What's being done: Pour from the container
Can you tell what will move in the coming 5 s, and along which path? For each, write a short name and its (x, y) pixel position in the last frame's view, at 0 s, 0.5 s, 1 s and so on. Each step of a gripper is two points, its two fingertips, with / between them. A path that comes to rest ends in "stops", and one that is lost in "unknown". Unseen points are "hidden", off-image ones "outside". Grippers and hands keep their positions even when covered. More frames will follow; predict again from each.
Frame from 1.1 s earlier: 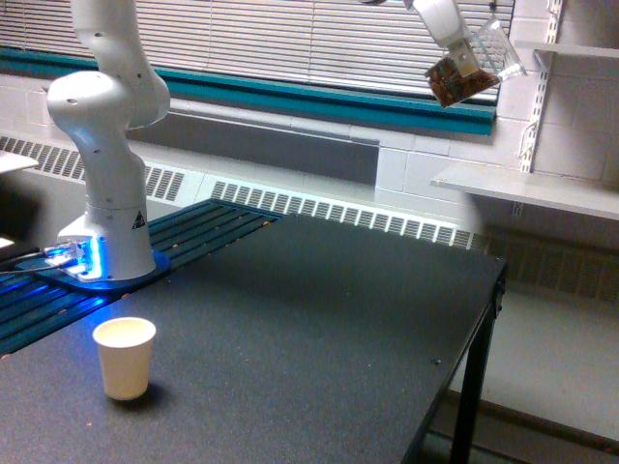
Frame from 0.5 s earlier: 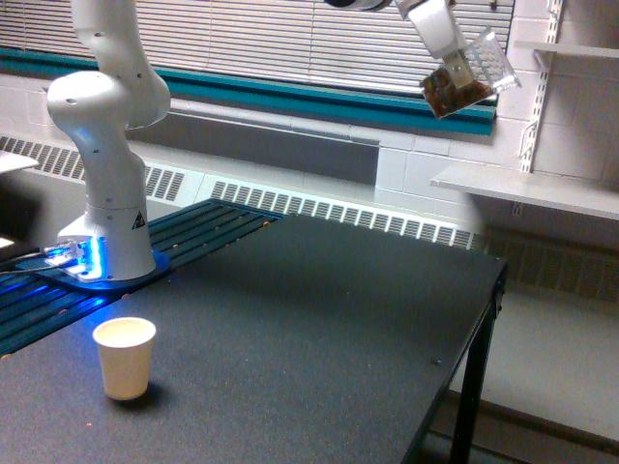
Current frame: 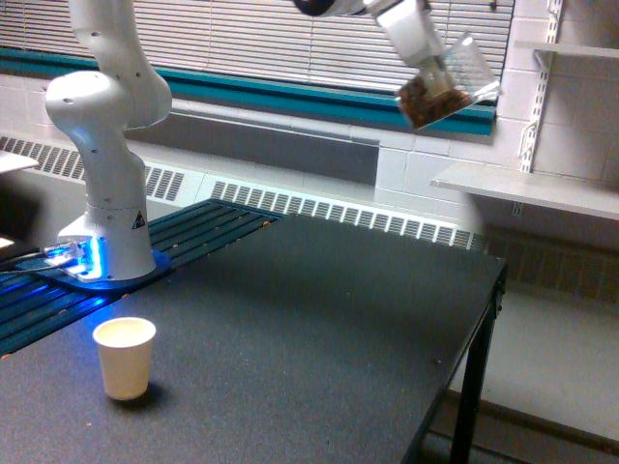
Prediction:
clear plastic jar: (448, 84) (378, 111) (285, 145) (195, 178) (137, 202) (98, 221) (80, 231) (74, 238) (78, 248) (77, 256) (71, 262)
brown nuts: (428, 103) (356, 133) (261, 167) (173, 194) (118, 212) (79, 225) (62, 233) (58, 240) (66, 253) (67, 263) (67, 273)
gripper: (442, 87)/(443, 87) (367, 119)/(369, 119) (276, 151)/(280, 151) (178, 186)/(182, 186) (129, 211)/(134, 210) (89, 224)/(94, 224) (71, 232)/(76, 232) (66, 239)/(70, 239) (70, 249)/(75, 250) (70, 255)/(74, 256) (63, 262)/(67, 262)

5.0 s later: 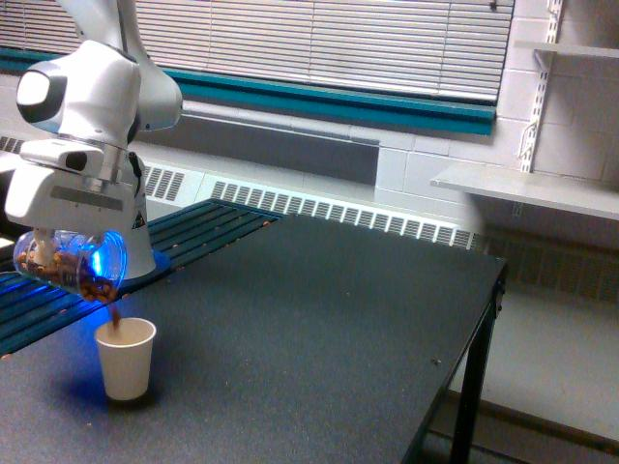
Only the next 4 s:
clear plastic jar: (71, 262) (70, 263) (66, 264) (66, 264) (68, 262) (67, 259) (64, 256) (61, 253) (59, 251)
brown nuts: (67, 273) (66, 276) (61, 276) (65, 280) (71, 283) (82, 295) (99, 318) (116, 341) (126, 355)
gripper: (63, 262)/(67, 262) (62, 262)/(67, 263) (57, 263)/(61, 264) (59, 263)/(63, 263) (61, 260)/(65, 261) (60, 260)/(64, 260) (58, 255)/(61, 256) (52, 250)/(56, 251) (56, 246)/(60, 247)

